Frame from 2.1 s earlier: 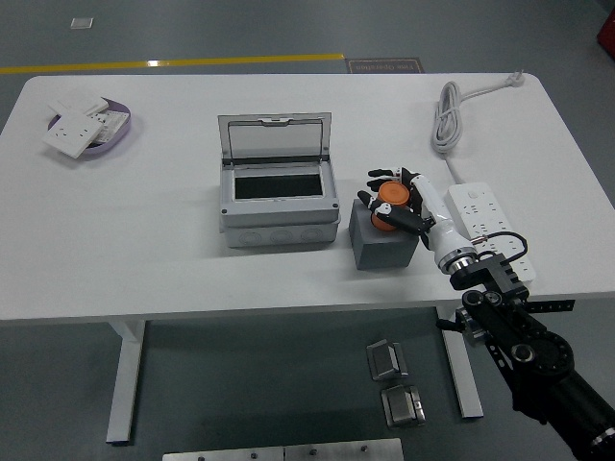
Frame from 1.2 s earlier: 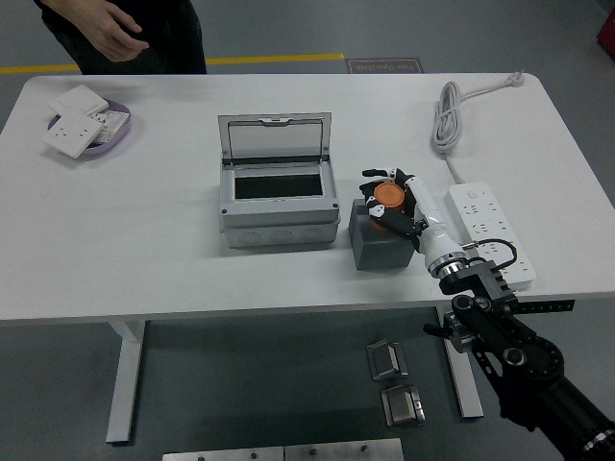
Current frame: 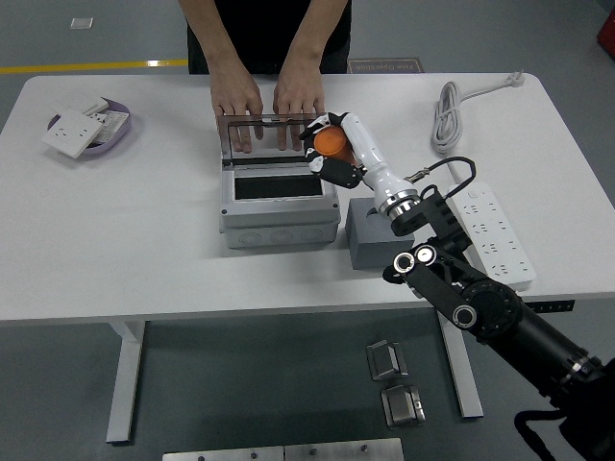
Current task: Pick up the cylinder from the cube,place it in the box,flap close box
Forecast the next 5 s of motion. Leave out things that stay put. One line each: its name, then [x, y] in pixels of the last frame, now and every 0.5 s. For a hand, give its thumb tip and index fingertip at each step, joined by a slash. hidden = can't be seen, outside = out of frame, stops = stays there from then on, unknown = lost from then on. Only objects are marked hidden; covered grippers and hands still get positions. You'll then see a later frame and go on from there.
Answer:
orange cylinder: [335, 150] [307, 154] [307, 167] [300, 167] [304, 161] [307, 163] [304, 177] [293, 192] [280, 196] stops
white and black robot hand: [309, 153]/[300, 137] [279, 161]/[268, 148] [281, 179]/[270, 167] [272, 180]/[262, 169] [277, 173]/[263, 161] [280, 175]/[265, 160] [278, 182]/[267, 158] [259, 191]/[254, 159] [225, 176]/[226, 137] [228, 139]/[232, 98] [271, 136]/[280, 100]
human hand on the left: [259, 137]/[247, 152] [258, 132]/[247, 152] [258, 128]/[248, 152] [259, 128]/[248, 152] [259, 128]/[248, 152] [261, 129]/[248, 152] [265, 130]/[254, 152] [269, 130]/[259, 153] stops
human hand on the right: [276, 115]/[282, 149] [274, 109]/[282, 146] [275, 109]/[282, 146] [276, 109]/[283, 146] [276, 109]/[283, 146] [278, 109]/[285, 146] [283, 109]/[289, 148] stops

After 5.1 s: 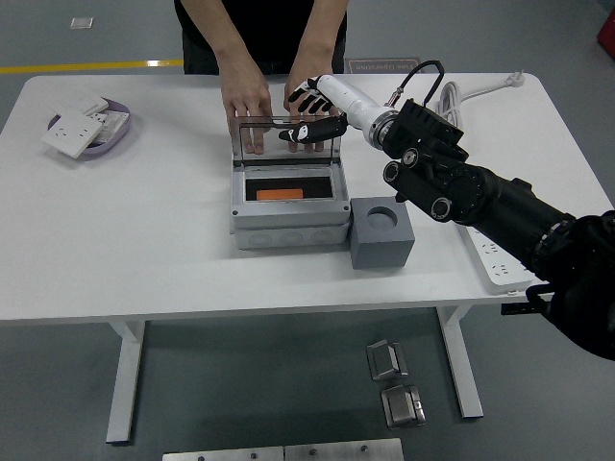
white and black robot hand: [280, 135]/[289, 100] [260, 156]/[267, 120] [224, 184]/[225, 145] [225, 186]/[228, 149] [228, 186]/[232, 150] [248, 164]/[252, 128] [288, 146]/[296, 108] [362, 90]/[377, 54] [418, 77]/[436, 48] [446, 94]/[463, 68] [456, 105]/[475, 80]
human hand on the left: [269, 130]/[259, 153] [269, 129]/[259, 152] [269, 128]/[258, 150] [272, 125]/[259, 146] [243, 110]/[232, 123] [65, 10]/[54, 20] outside outside outside outside outside
human hand on the right: [286, 110]/[293, 151] [287, 111]/[293, 148] [287, 111]/[294, 139] [289, 112]/[294, 137] [283, 112]/[289, 135] [252, 120]/[273, 119] outside outside outside outside outside

